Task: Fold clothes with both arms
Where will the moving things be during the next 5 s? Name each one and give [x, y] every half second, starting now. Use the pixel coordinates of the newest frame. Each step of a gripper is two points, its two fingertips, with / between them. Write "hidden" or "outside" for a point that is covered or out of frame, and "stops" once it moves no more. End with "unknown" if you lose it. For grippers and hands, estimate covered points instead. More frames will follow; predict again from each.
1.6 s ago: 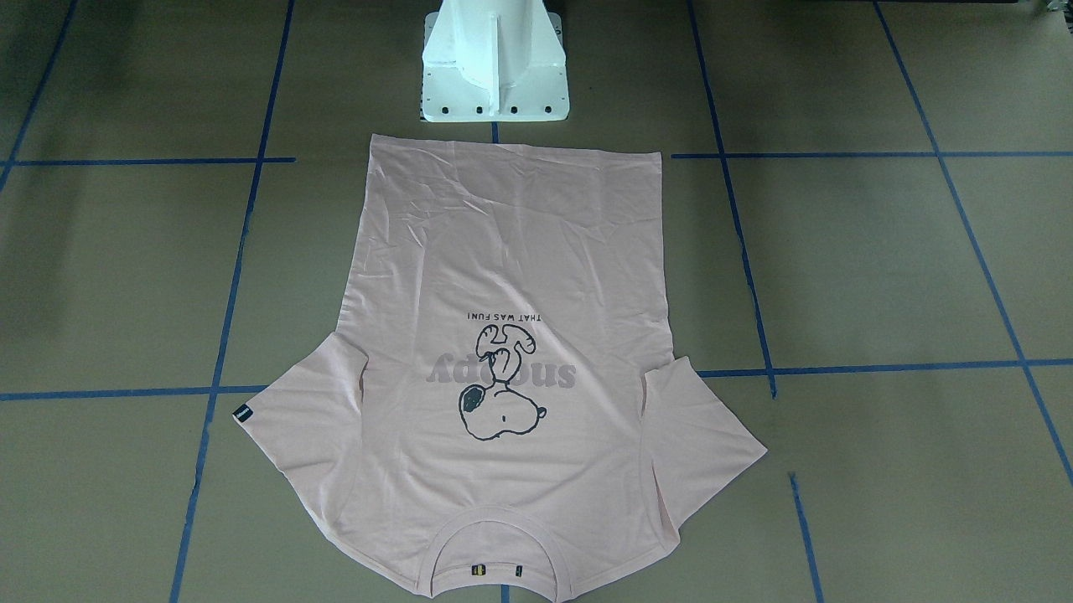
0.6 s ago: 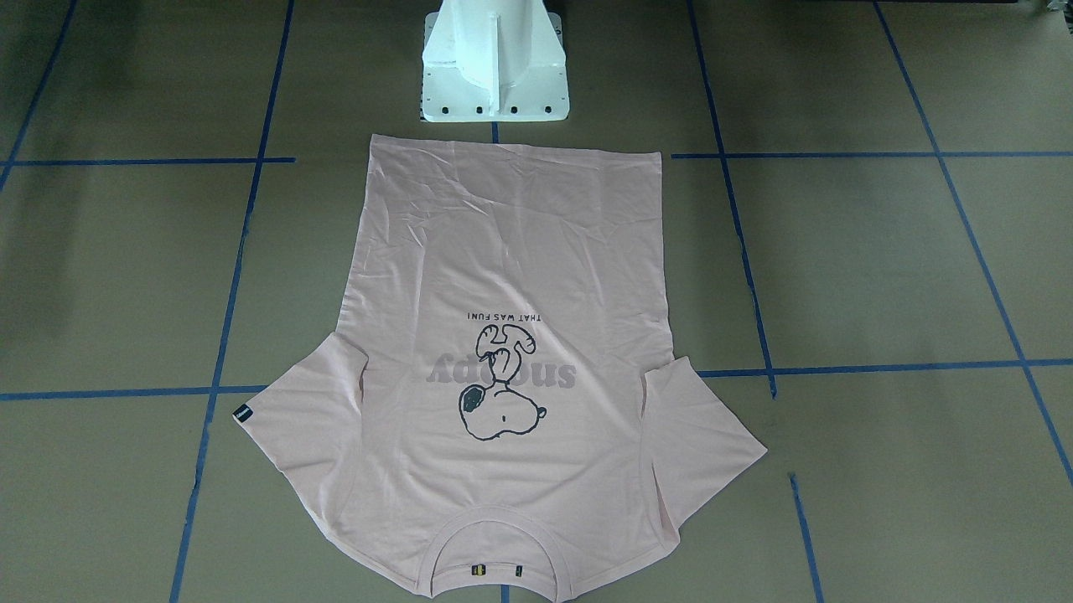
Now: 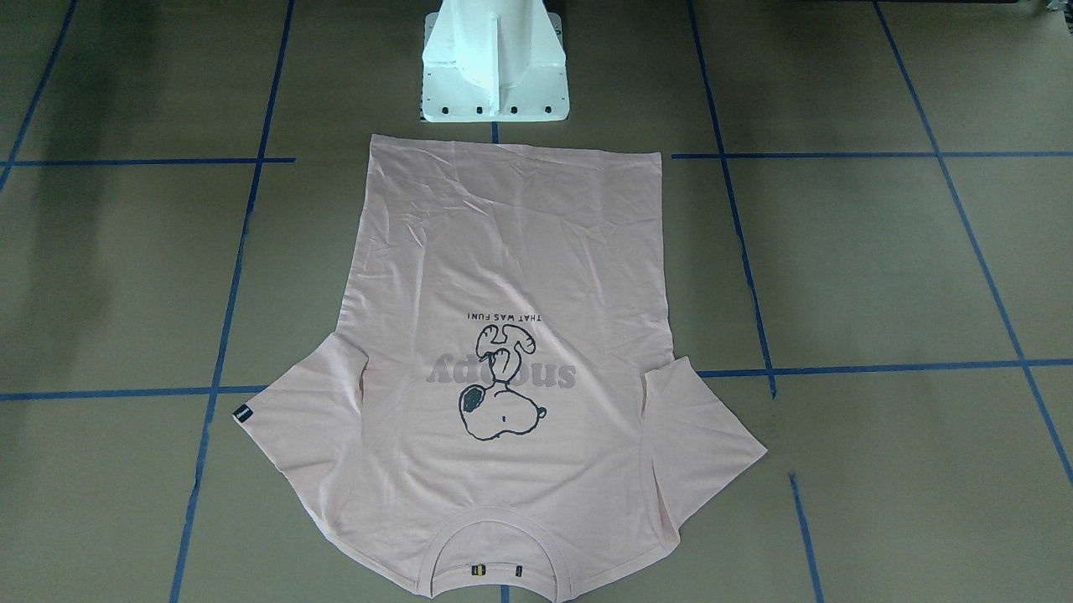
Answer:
robot's left gripper: outside outside outside outside/[1068, 165] outside/[1065, 165] outside/[1065, 165] outside/[1063, 164] outside/[1056, 161] outside/[1047, 165] [944, 286]/[887, 264] [791, 396]/[735, 384]
robot's right gripper: outside [132, 292]/[62, 311] [263, 382]/[200, 380] [255, 433]/[208, 422] [266, 430]/[227, 421] [259, 427]/[249, 425] [306, 422]/[305, 422] [369, 426]/[368, 426] [398, 437]/[387, 433] [416, 411]/[367, 401] [396, 348]/[339, 343]

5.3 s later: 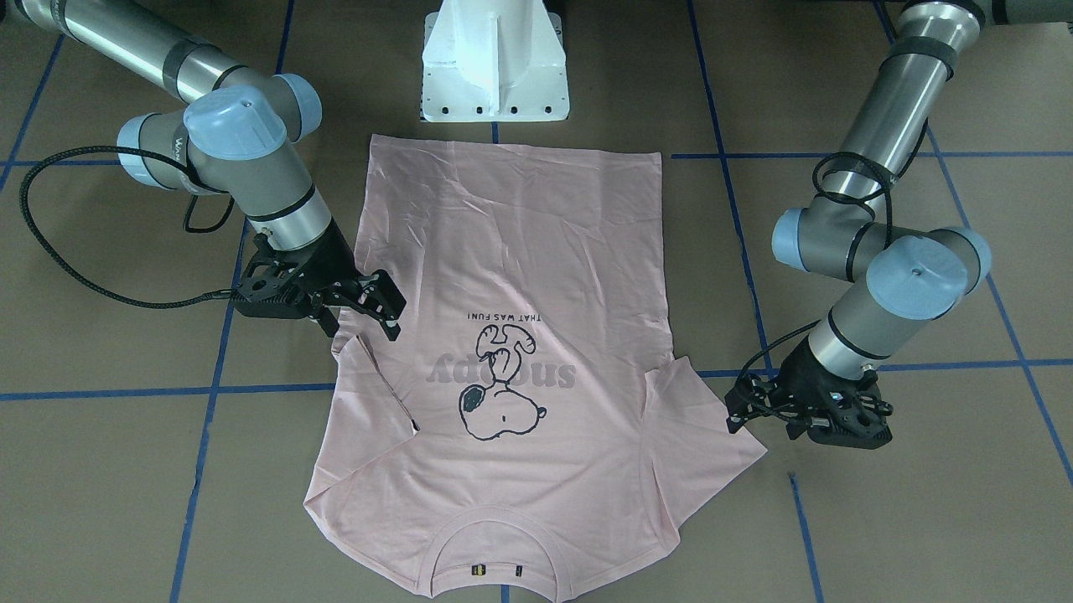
robot's left gripper: [787, 437]/[731, 429] [789, 455]/[737, 451] [771, 455]/[740, 452] [745, 454]/[744, 454] [653, 432]/[652, 432] [612, 431]/[611, 431] [605, 451]/[602, 451] [601, 393]/[561, 390] [577, 302]/[539, 293] [570, 285]/[533, 275] [571, 285]/[533, 275]
robot's right gripper: [395, 339]/[338, 336] [398, 336]/[341, 334] [398, 336]/[342, 334] [398, 336]/[341, 334] [396, 337]/[339, 335] [397, 335]/[340, 333] [399, 334]/[342, 332] [406, 301]/[350, 301] [413, 188]/[369, 182] [407, 162]/[371, 152] [399, 150]/[366, 136]

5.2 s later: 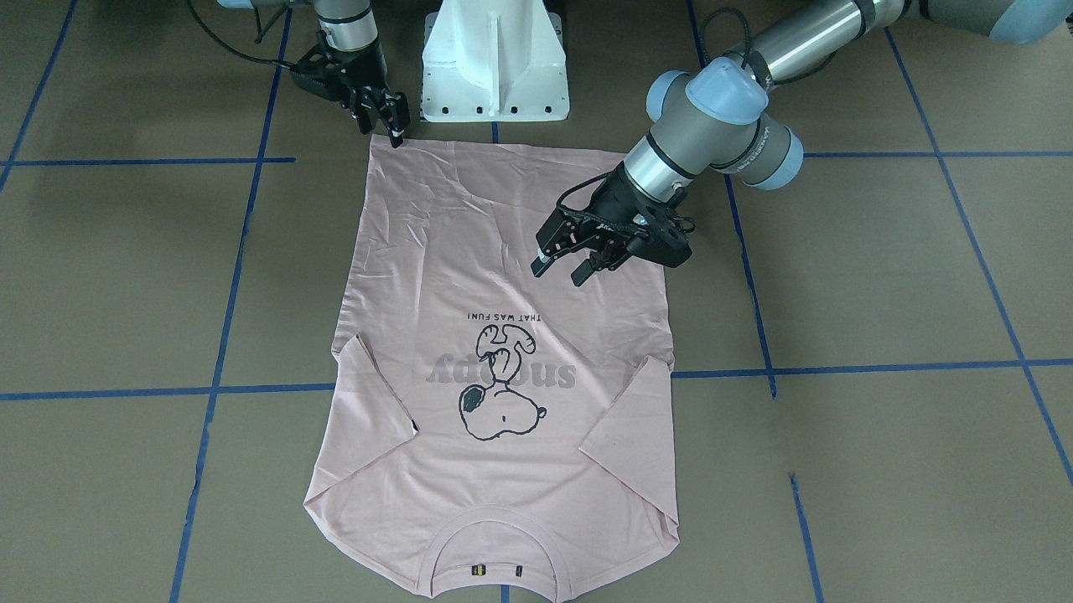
pink Snoopy T-shirt: [503, 372] [503, 371] [503, 371] [503, 370] [503, 370] [503, 369] [503, 368] [503, 368] [503, 368] [503, 360] [503, 338]
robot's left gripper: [571, 285]/[534, 275] [571, 285]/[534, 275] [584, 278]/[546, 268] [639, 214]/[602, 213] [692, 175]/[657, 181] [673, 163]/[639, 169] [669, 161]/[638, 167] [666, 163]/[645, 167] [659, 166]/[653, 167] [640, 141]/[640, 141] [608, 69]/[607, 69]
robot's right gripper: [398, 149]/[367, 136] [385, 146]/[378, 143] [385, 137]/[384, 137] [388, 131]/[387, 131] [393, 125]/[393, 125] [395, 123]/[394, 122] [394, 122]/[394, 121] [394, 121]/[394, 121] [394, 121]/[394, 121] [389, 117]/[388, 117] [356, 100]/[355, 99]

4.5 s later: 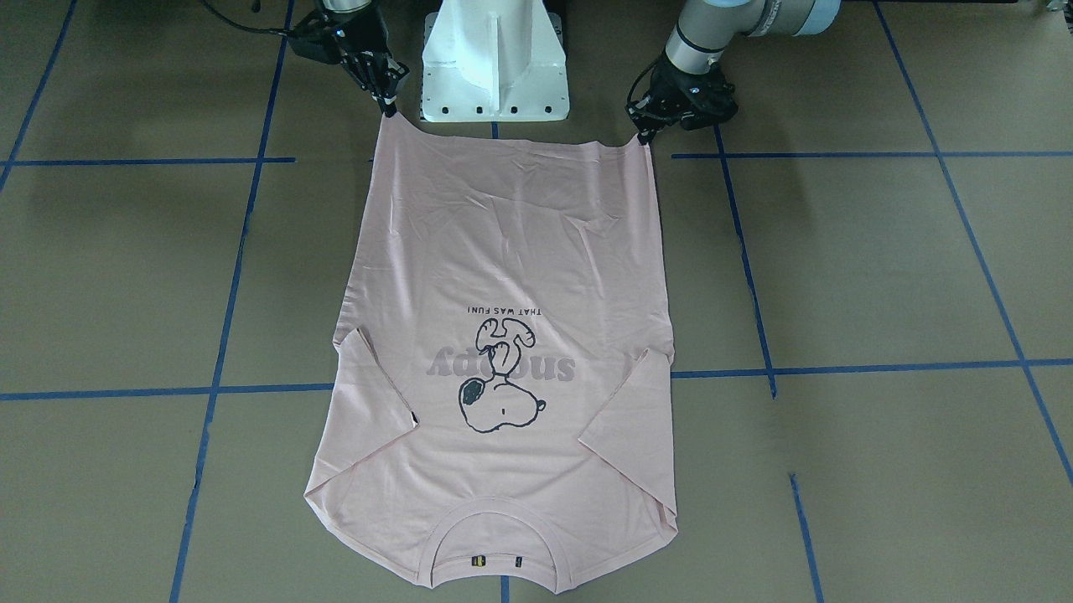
pink Snoopy T-shirt: [503, 362] [503, 340] [503, 318] [505, 335] [507, 367] [508, 388] stops
robot's left gripper: [643, 145]/[642, 145] [610, 76]/[609, 76] [630, 87]/[629, 87] [670, 223]/[669, 224] [703, 319]/[702, 319] [739, 353]/[738, 354] [731, 411]/[730, 412] [708, 439]/[707, 439] [710, 446]/[707, 448] [712, 433]/[701, 437] [727, 402]/[716, 405]
robot's right gripper: [390, 118]/[390, 118] [358, 102]/[358, 102] [321, 123]/[321, 123] [322, 259]/[321, 259] [275, 359]/[274, 359] [300, 440]/[299, 439] [318, 481]/[317, 481] [319, 485]/[318, 484] [337, 486]/[323, 477] [355, 466]/[324, 449] [345, 342]/[315, 329]

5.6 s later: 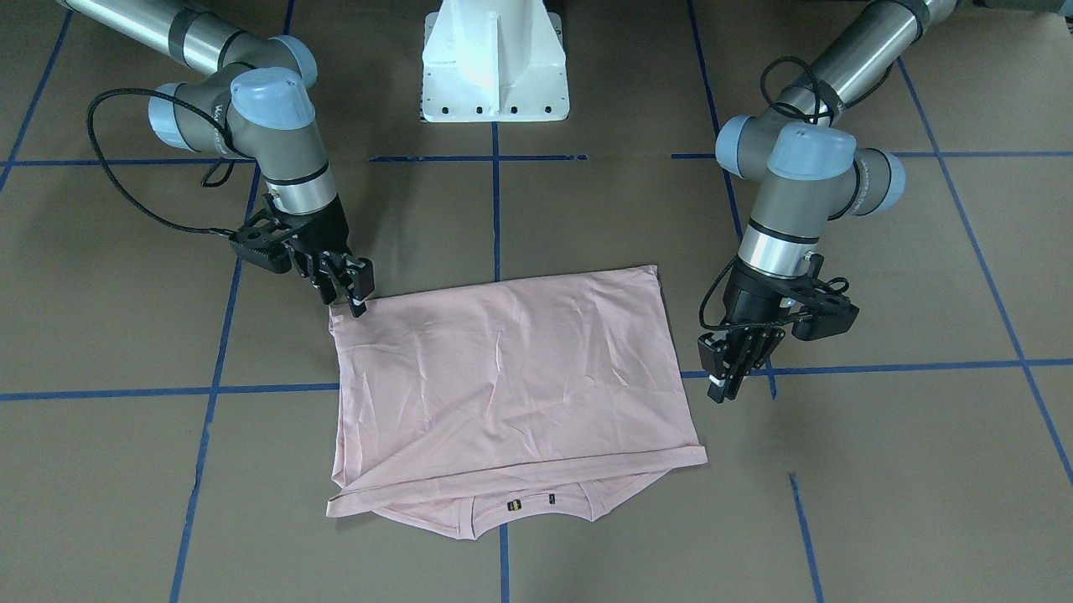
pink Snoopy T-shirt: [508, 395] [508, 395] [508, 395] [489, 369] [470, 342] [449, 305] [427, 264] [414, 240] stops
robot's left gripper: [725, 401]/[714, 404] [725, 401]/[714, 404] [724, 401]/[712, 404] [722, 400]/[710, 404] [716, 397]/[704, 401] [711, 394]/[699, 397] [690, 374]/[678, 377] [620, 291]/[604, 297] [609, 208]/[584, 219] [606, 211]/[582, 222] [601, 217]/[578, 228]
robot's right gripper: [360, 317]/[332, 306] [349, 333]/[324, 322] [350, 338]/[332, 330] [342, 328]/[341, 328] [333, 224]/[333, 224] [336, 120]/[335, 120] [353, 87]/[330, 80] [326, 147]/[286, 131] [307, 200]/[263, 183] stops

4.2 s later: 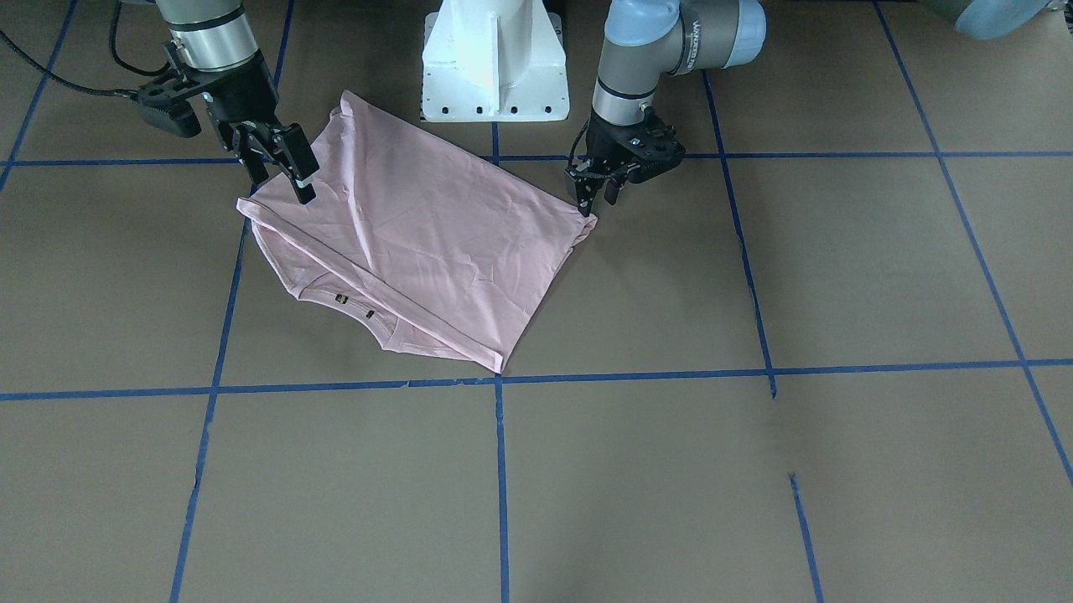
pink Snoopy T-shirt: [414, 240] [414, 240] [414, 240] [419, 244] [456, 276] [493, 309] [524, 336] [533, 345] stops
robot's left gripper: [609, 207]/[584, 217] [603, 214]/[579, 224] [601, 218]/[578, 229] [598, 223]/[578, 231] [587, 228]/[587, 229] [647, 309]/[646, 310] [664, 467]/[661, 467] [680, 461]/[661, 465] [683, 436]/[660, 441] [682, 434]/[659, 438] [678, 429]/[654, 434]
robot's right gripper: [307, 203]/[263, 185] [305, 205]/[261, 187] [307, 205]/[263, 188] [307, 205]/[263, 188] [305, 206]/[261, 188] [305, 204]/[261, 185] [318, 197]/[274, 181] [416, 193]/[373, 177] [470, 218]/[435, 201] stops

